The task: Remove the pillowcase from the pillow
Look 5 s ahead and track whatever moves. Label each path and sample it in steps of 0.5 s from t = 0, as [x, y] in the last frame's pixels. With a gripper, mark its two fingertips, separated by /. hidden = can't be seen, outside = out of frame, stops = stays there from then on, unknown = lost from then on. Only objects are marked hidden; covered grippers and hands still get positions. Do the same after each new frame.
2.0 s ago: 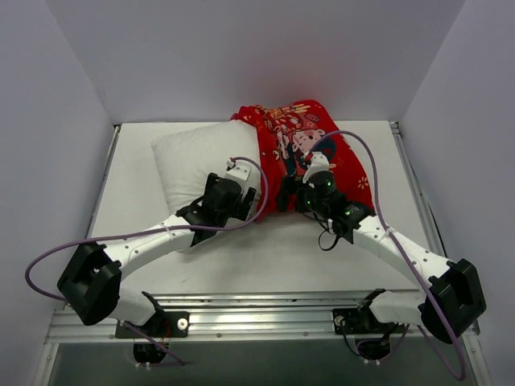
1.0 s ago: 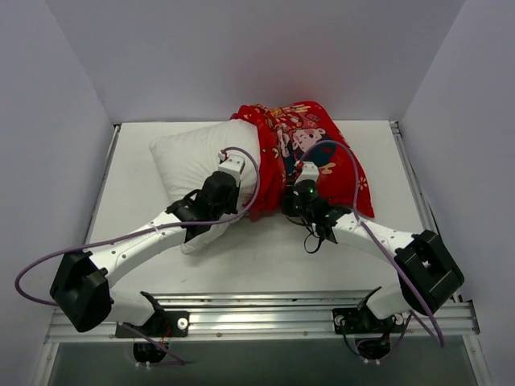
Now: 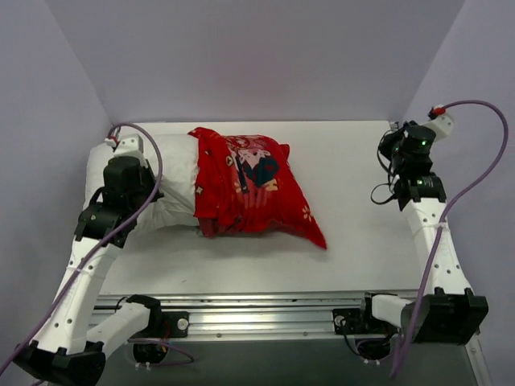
white pillow: [187, 183] [224, 206] [224, 208] [224, 210] [229, 219] [224, 199] [220, 187] [220, 194] [218, 189] [216, 174] [216, 171]
red patterned pillowcase: [249, 187] [283, 185] [284, 189] [284, 192] [284, 193] [292, 176] [297, 169] [295, 183] [289, 182] [282, 169] [282, 166]
robot's left gripper: [156, 183]/[156, 183] [195, 226]/[216, 228] [181, 163]/[206, 152] [215, 176]/[216, 175] [208, 182]/[209, 182] [198, 167]/[198, 167] [180, 155]/[181, 155] [190, 153]/[195, 152] [190, 176]/[220, 175] [191, 188]/[219, 184] [196, 197]/[224, 195]
robot's right gripper: [386, 135]/[386, 135] [291, 181]/[300, 182] [262, 165]/[286, 160] [237, 147]/[264, 137] [241, 164]/[245, 162] [291, 140]/[292, 140] [323, 125]/[324, 125] [305, 136]/[313, 137] [277, 184]/[297, 181] [271, 184]/[290, 182] [269, 180]/[295, 176]

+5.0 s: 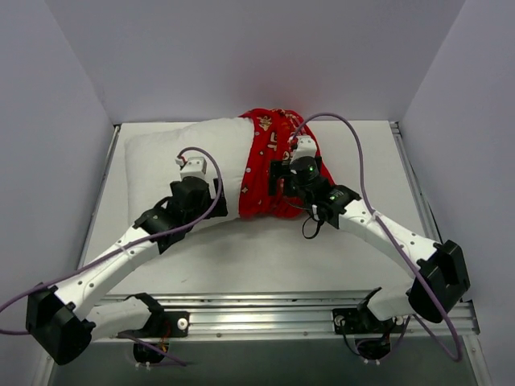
white pillow: [216, 170] [216, 170] [217, 169] [212, 166] [191, 170] [176, 174] [186, 173] [186, 173] [178, 172] [176, 181] [195, 189]
red patterned pillowcase: [282, 166] [283, 166] [285, 163] [283, 161] [265, 170] [253, 177] [260, 169] [262, 171] [276, 166] [290, 184] [293, 199]
robot's left gripper: [197, 201]/[225, 200] [209, 208]/[222, 207] [214, 202]/[214, 202] [205, 195]/[205, 195] [147, 183]/[147, 183] [155, 193]/[155, 193] [168, 197]/[168, 197] [168, 198]/[168, 198] [157, 192]/[157, 192] [144, 188]/[144, 188] [171, 208]/[171, 208]
robot's right gripper: [269, 181]/[297, 177] [263, 207]/[288, 202] [254, 207]/[278, 202] [280, 193]/[280, 193] [392, 156]/[392, 156] [319, 158]/[326, 160] [295, 210]/[320, 213] [287, 206]/[310, 207] [353, 177]/[353, 177] [419, 152]/[420, 152] [294, 165]/[317, 169]

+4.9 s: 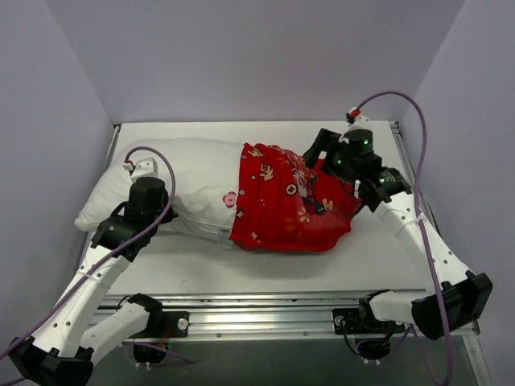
white pillow: [195, 189] [199, 189] [211, 202] [209, 201] [204, 210] [199, 214] [194, 214] stops
red patterned pillowcase: [291, 199] [302, 195] [342, 196] [367, 139] [341, 152] [329, 183] [328, 190] stops
robot's left gripper: [168, 206]/[168, 206] [173, 211]/[173, 211] [149, 190]/[149, 190] [152, 149]/[152, 149] [140, 157]/[144, 156] [97, 188]/[131, 175] [23, 208]/[67, 190] [13, 218]/[58, 198] [21, 217]/[65, 198] [49, 209]/[89, 193] [129, 200]/[160, 192]
robot's right gripper: [306, 156]/[328, 161] [299, 192]/[299, 192] [393, 167]/[393, 167] [386, 70]/[386, 70] [350, 114]/[350, 114] [350, 179]/[377, 188] [440, 168]/[482, 187] [474, 183]/outside [461, 181]/[507, 201] [406, 167]/[444, 181] [326, 185]/[353, 193]

